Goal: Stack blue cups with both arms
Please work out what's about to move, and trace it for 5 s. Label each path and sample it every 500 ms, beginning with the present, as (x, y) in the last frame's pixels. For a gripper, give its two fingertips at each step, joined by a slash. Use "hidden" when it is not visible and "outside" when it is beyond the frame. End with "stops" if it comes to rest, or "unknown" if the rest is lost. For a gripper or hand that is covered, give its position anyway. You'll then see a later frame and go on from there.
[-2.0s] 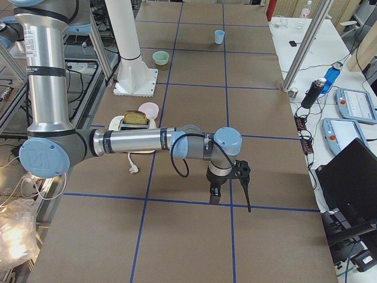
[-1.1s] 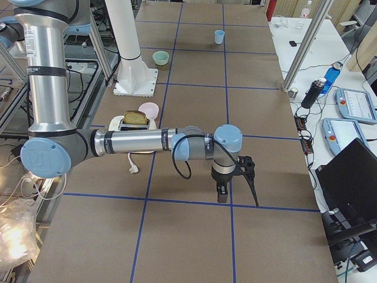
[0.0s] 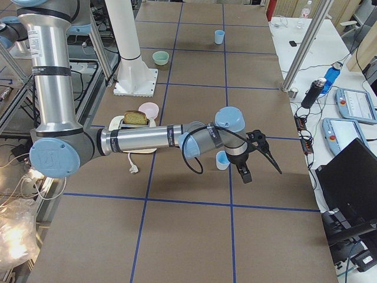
light blue cup: (219, 37) (219, 37) (219, 37) (220, 37) (221, 36) (220, 40) (210, 60) (203, 75) (201, 78) stops
robot's left gripper: outside (228, 6)/(225, 11) (223, 23)/(222, 28) (220, 31)/(219, 35) (219, 34)/(219, 34) (221, 33)/(221, 34) (210, 56)/(210, 56) (202, 71)/(202, 72) (199, 75)/(199, 75) (199, 76)/(199, 76) (203, 71)/(202, 73)

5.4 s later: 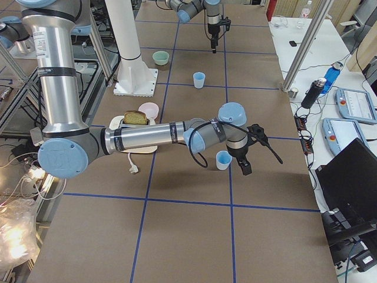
light blue cup: (223, 160) (223, 160) (223, 160) (223, 160) (223, 160) (223, 161) (230, 145) (232, 122) (226, 86) (215, 72) (202, 69)
robot's left gripper: (214, 50)/(212, 57) (229, 20)/(225, 26) outside outside outside outside outside outside outside stops
robot's right gripper: (236, 157)/(245, 174) (232, 148)/(242, 163) (225, 148)/(235, 163) (225, 149)/(235, 162) (225, 156)/(234, 170) (226, 164)/(231, 170) (231, 158)/(232, 158) (239, 128)/(240, 129) (229, 84)/(229, 84) (211, 69)/(211, 69) (200, 69)/(200, 70)

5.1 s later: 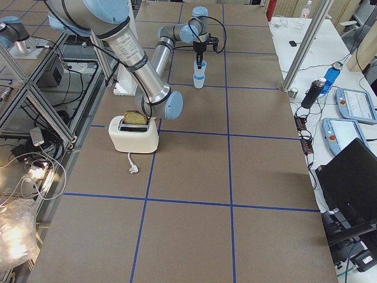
light blue cup: (200, 68) (200, 71) (200, 74) (200, 76) stops
robot's right gripper: (200, 69)/(199, 69) (200, 70)/(199, 70) (199, 74)/(199, 74) (200, 76)/(200, 77) (203, 71)/(202, 78) (222, 70)/(222, 80) (248, 105)/(254, 118) (245, 159)/(252, 176) (222, 189)/(226, 209) stops

